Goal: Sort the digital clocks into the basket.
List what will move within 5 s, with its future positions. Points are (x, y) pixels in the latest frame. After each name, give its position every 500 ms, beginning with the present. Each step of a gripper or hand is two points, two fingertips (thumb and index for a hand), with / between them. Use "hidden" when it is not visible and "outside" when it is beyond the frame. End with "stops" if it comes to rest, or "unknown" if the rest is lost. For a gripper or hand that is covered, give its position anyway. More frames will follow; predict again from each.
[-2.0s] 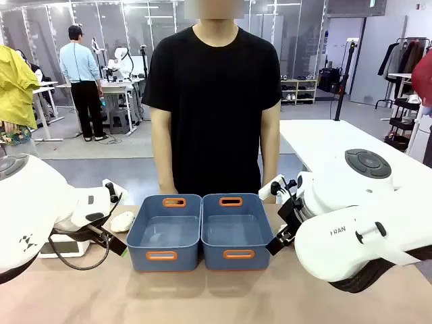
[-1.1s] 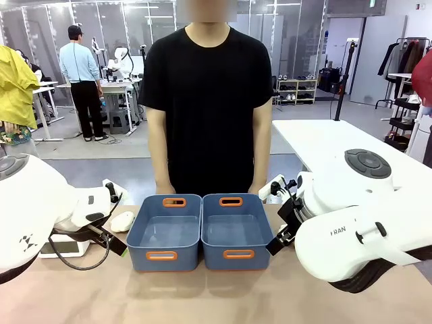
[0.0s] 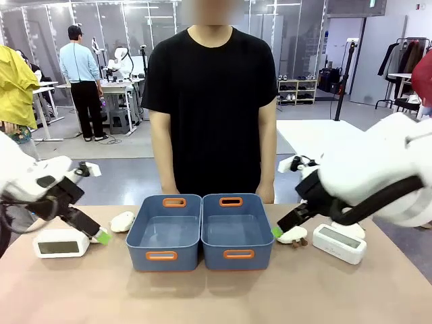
white cloud plush toy: (292, 235) (292, 235) (292, 235) (292, 235) (292, 235) (292, 235) (291, 227) (270, 194) (219, 184) (172, 236) (169, 232)
hand on the left: (178, 201)/(173, 208) (177, 200)/(171, 207) (179, 200)/(173, 207) (183, 200)/(177, 207) (186, 200)/(180, 207) (186, 199)/(180, 206) (188, 198)/(182, 205) (192, 197)/(186, 205) (189, 196)/(184, 204) (175, 194)/(171, 202) (167, 203)/(162, 211)
hand on the right: (257, 198)/(262, 207) (252, 198)/(257, 207) (254, 198)/(259, 207) (259, 198)/(264, 206) (266, 199)/(271, 206) (280, 206)/(290, 215) (279, 224)/(290, 235) (261, 190)/(270, 204) (212, 174)/(212, 193) (163, 222)/(157, 238) (205, 168)/(196, 178)
robot's left gripper: (116, 236)/(104, 229) (79, 215)/(80, 231) outside/(5, 236) outside outside outside outside outside outside (38, 207)/(34, 210) (60, 223)/(69, 205)
robot's right gripper: (297, 223)/(279, 231) (328, 240)/(319, 229) (395, 249)/(400, 224) outside stops

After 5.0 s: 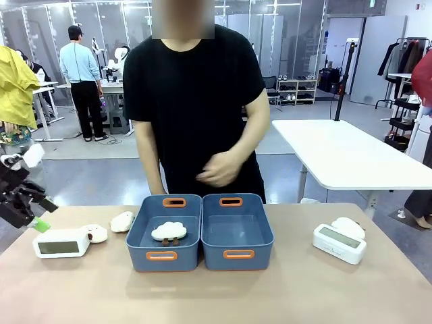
white digital clock: (61, 243) (61, 243) (61, 243) (61, 243) (61, 243) (61, 243) (61, 243) (61, 244) (51, 243) (32, 236) (17, 220)
white cloud plush toy: (169, 232) (169, 232) (169, 232) (169, 232) (169, 232) (169, 232) (169, 232) (164, 231) (159, 229) stops
white cloud plush toy: (123, 222) (123, 222) (123, 222) (123, 222) (123, 222) (122, 223) (156, 206) (180, 226) (184, 232) stops
hand on the left: (167, 203)/(162, 211) (170, 204)/(165, 212) (189, 197)/(183, 205) (152, 193)/(147, 198) (121, 196)/(110, 204) (129, 217)/(118, 229) (165, 199)/(156, 214) (190, 220)/(186, 235) (193, 224)/(186, 237) (190, 211)/(181, 221) (182, 192)/(175, 202)
hand on the right: (205, 168)/(196, 178) (286, 184)/(292, 191) (280, 199)/(285, 207) (272, 202)/(276, 210) (259, 200)/(263, 209) (246, 198)/(250, 206) (248, 196)/(253, 205) (261, 198)/(264, 205) (271, 199)/(274, 205) (274, 199)/(277, 205) (263, 199)/(266, 205)
robot's left gripper: (60, 223)/(69, 205) (49, 234)/(68, 213) (50, 233)/(68, 212) (61, 240)/(74, 219) (64, 250)/(74, 231) (63, 251)/(74, 231) (64, 251)/(74, 231) (65, 248)/(70, 240) (55, 249)/(58, 243) (14, 245)/(20, 237) (17, 228)/(27, 217)

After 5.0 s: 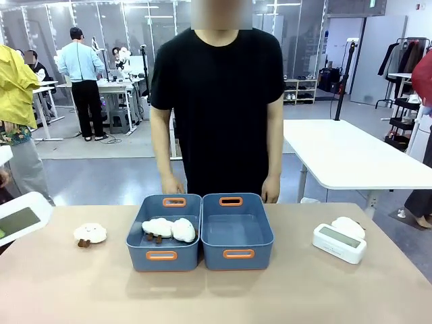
white digital clock: (17, 220) (105, 205) (211, 207) (232, 220) (238, 221) (234, 233) stops
white cloud plush toy: (348, 229) (348, 229) (348, 229) (348, 229) (348, 229) (348, 229) (348, 229) (348, 229) (348, 229) (340, 221) (293, 198)
hand on the left: (182, 192)/(175, 202) (161, 198)/(155, 206) (177, 196)/(170, 204) (188, 193)/(182, 203) (191, 193)/(185, 202) (163, 196)/(155, 205) (138, 199)/(132, 205) (136, 205)/(132, 211) (141, 194)/(137, 201) (145, 193)/(141, 200) (146, 194)/(142, 201)
hand on the right: (263, 199)/(266, 205) (264, 198)/(267, 204) (264, 200)/(268, 206) (267, 201)/(271, 208) (274, 202)/(278, 209) (256, 197)/(260, 205) (239, 194)/(243, 203) (252, 198)/(258, 207) (313, 214)/(338, 219) (326, 214)/(345, 221) (284, 191)/(296, 203)
robot's left gripper: (17, 228)/(27, 217) (97, 214)/(107, 202) (201, 220)/(205, 208) (233, 232)/(235, 220) (235, 230)/(237, 217) (235, 234)/(239, 214) (221, 229)/(224, 207) (199, 222)/(200, 203) (176, 209)/(175, 195) (81, 171)/(78, 177) (11, 196)/(15, 207)

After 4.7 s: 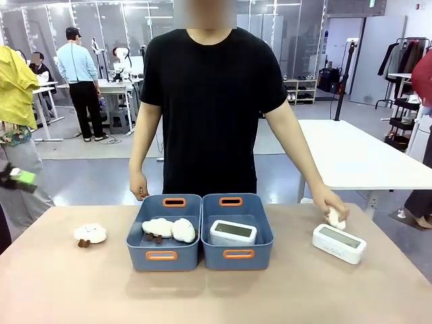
white digital clock: (340, 244) (340, 244) (340, 244) (340, 244) (340, 244) (340, 244) (340, 244) (340, 244) (340, 244) (339, 244) (341, 231)
white cloud plush toy: (335, 216) (265, 185) (199, 192) (163, 233) (165, 236) stops
hand on the left: (146, 194)/(142, 200) (146, 195)/(142, 201) (145, 194)/(143, 200) (148, 191)/(147, 197) (154, 191)/(152, 197) (155, 194)/(152, 201) (156, 198)/(152, 205) (162, 199)/(157, 206) (172, 197)/(166, 205) (179, 194)/(173, 202) (162, 191)/(155, 197)
hand on the right: (326, 212)/(341, 220) (255, 177)/(267, 192) (188, 187)/(198, 201) (151, 225)/(162, 233) (169, 213)/(177, 219) (209, 207)/(214, 213) (249, 200)/(251, 206) (267, 199)/(269, 204) (271, 200)/(275, 205) (269, 202)/(274, 208) (268, 204)/(273, 211)
robot's left gripper: (51, 176)/(52, 185) outside outside stops
robot's right gripper: outside outside outside outside (413, 238)/(407, 222) (370, 220)/(359, 226) (356, 228)/(347, 243) (353, 236)/(345, 251) (356, 237)/(348, 249) (348, 252)/(346, 255) (354, 245)/(348, 255)

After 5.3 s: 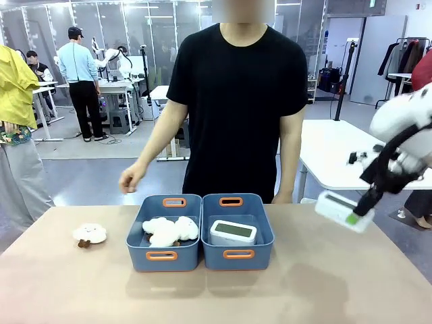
white digital clock: (344, 211) (289, 199) (234, 187) (239, 194) (263, 183) (288, 175) (268, 183) (244, 196) (234, 209) (234, 221) (234, 223)
white cloud plush toy: (90, 234) (93, 227) (97, 221) (153, 223) (179, 232) stops
hand on the left: (132, 189)/(124, 193) (122, 202)/(107, 211) (111, 216)/(90, 228) (163, 212)/(154, 230) (191, 221)/(184, 240) (182, 190)/(176, 206) (180, 185)/(174, 196) (168, 196)/(162, 204) (170, 198)/(165, 206) (179, 197)/(173, 205) (192, 193)/(185, 203)
hand on the right: (273, 203)/(277, 211) (262, 197)/(266, 206) (252, 192)/(255, 200) (251, 193)/(254, 202) (251, 195)/(255, 204) (263, 198)/(267, 205) (268, 196)/(271, 204) (257, 192)/(260, 202) (255, 190)/(258, 200) (262, 191)/(265, 201) (272, 194)/(275, 203)
robot's right gripper: (356, 216)/(350, 223) (324, 184)/(318, 190) (248, 192)/(240, 199) (248, 211)/(240, 218) (275, 190)/(269, 195) (309, 178)/(304, 181) (281, 189)/(274, 194) (255, 202)/(245, 207) (245, 213)/(234, 221) (250, 218)/(237, 227) (253, 211)/(240, 219)

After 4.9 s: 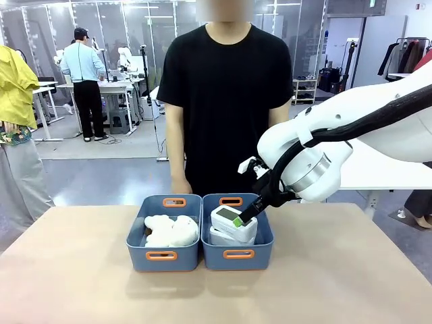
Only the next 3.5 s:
hand on the left: (191, 193)/(184, 202) (195, 195)/(188, 204) (177, 197)/(171, 205) (169, 198)/(163, 206) (164, 199)/(158, 207) (165, 200)/(160, 207) (169, 200)/(163, 207) (169, 200)/(163, 207)
hand on the right: (271, 194)/(274, 203) (275, 194)/(279, 204) (255, 194)/(259, 204) (250, 196)/(253, 205) (245, 197)/(249, 205) (247, 198)/(251, 207) stops
robot's right gripper: (252, 212)/(239, 221) (252, 214)/(239, 223) (252, 214)/(239, 223) (255, 215)/(242, 223) (300, 205)/(293, 202) (365, 218)/(373, 196) (396, 228)/(403, 203) (395, 228)/(403, 203)

